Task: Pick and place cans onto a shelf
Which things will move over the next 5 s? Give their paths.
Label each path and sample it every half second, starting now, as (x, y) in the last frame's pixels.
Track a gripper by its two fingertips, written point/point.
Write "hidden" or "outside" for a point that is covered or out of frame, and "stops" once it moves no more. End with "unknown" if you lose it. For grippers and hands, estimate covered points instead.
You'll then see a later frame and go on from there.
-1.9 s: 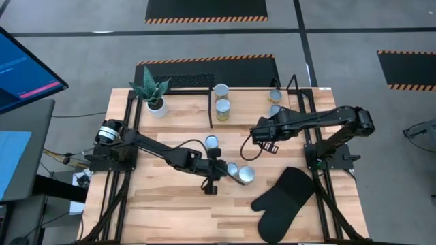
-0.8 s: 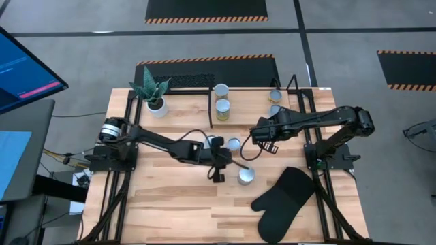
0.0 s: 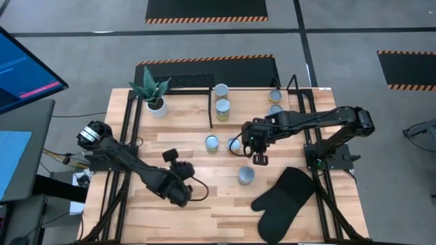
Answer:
large grey-purple can: (246, 176) (246, 176) (246, 176) (246, 176) (246, 176) (246, 176) (245, 176) (247, 167) (244, 144) (242, 120) (240, 111)
robot's left gripper: (189, 164)/(189, 164) (183, 156)/(185, 161) (177, 147)/(178, 152) (192, 165)/(192, 172) (192, 166)/(192, 172) (192, 166)/(192, 172) (192, 164)/(193, 171) (192, 162)/(193, 168) stops
robot's right gripper: (250, 149)/(250, 146) (249, 159)/(248, 151) (252, 161)/(251, 154) (249, 163)/(248, 156) (243, 172)/(242, 165) (243, 173)/(242, 166) (242, 170)/(242, 166) (251, 159)/(251, 158) (255, 127)/(255, 127) (250, 104)/(250, 104) (242, 101)/(243, 100)

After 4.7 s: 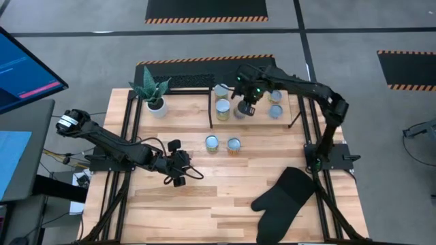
robot's right gripper: (246, 101)/(246, 101) (242, 101)/(243, 100) (242, 99)/(243, 97) (253, 106)/(254, 104) (248, 107)/(249, 105) (257, 112)/(258, 110) (243, 135)/(243, 132) (241, 146)/(240, 144) (246, 140)/(246, 138) (235, 148)/(234, 145) (233, 149)/(232, 147)

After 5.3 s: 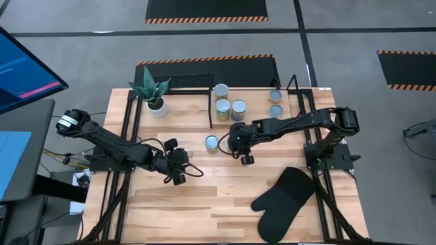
robot's right gripper: (233, 151)/(232, 146) (234, 153)/(233, 146) (244, 148)/(244, 148) (255, 129)/(255, 129) (256, 106)/(256, 106) (253, 103)/(253, 102) stops

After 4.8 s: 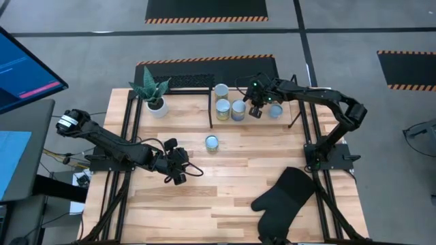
small green can: (212, 144) (212, 144) (212, 144) (212, 144) (221, 143) (230, 143) (238, 143) (238, 143) (238, 143) hidden hidden
robot's left gripper: (189, 157)/(190, 163) (189, 157)/(190, 163) (189, 157)/(190, 163) (190, 150)/(193, 156) (204, 139)/(207, 144) (206, 139)/(209, 144) (227, 142)/(229, 147) (190, 147)/(191, 152) (177, 141)/(179, 146) (188, 147)/(189, 153) (193, 145)/(194, 151)
robot's right gripper: (251, 101)/(252, 99) (250, 102)/(252, 98) (250, 100)/(253, 95) (263, 138)/(265, 133) (267, 158)/(268, 152) (268, 156)/(269, 151) (268, 156)/(269, 150) (257, 144)/(258, 139) (244, 138)/(244, 133) (241, 141)/(241, 136) (241, 143)/(241, 138)

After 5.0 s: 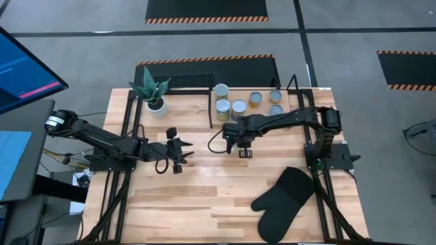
robot's right gripper: (241, 143)/(241, 138) (241, 148)/(241, 143) (238, 149)/(238, 144) (241, 149)/(241, 144) (249, 145)/(249, 145) (258, 129)/(258, 129) (254, 119)/(254, 119) (253, 119)/(254, 116) stops

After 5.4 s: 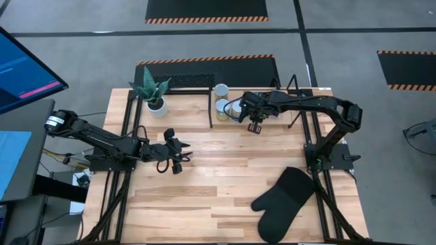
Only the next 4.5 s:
robot's right gripper: (253, 116)/(253, 114) (253, 116)/(254, 114) (250, 116)/(253, 109) (268, 129)/(272, 124) (260, 155)/(260, 148) (239, 175)/(238, 167) (221, 176)/(221, 168) (220, 155)/(221, 148) (217, 149)/(219, 142) (217, 147)/(219, 140)

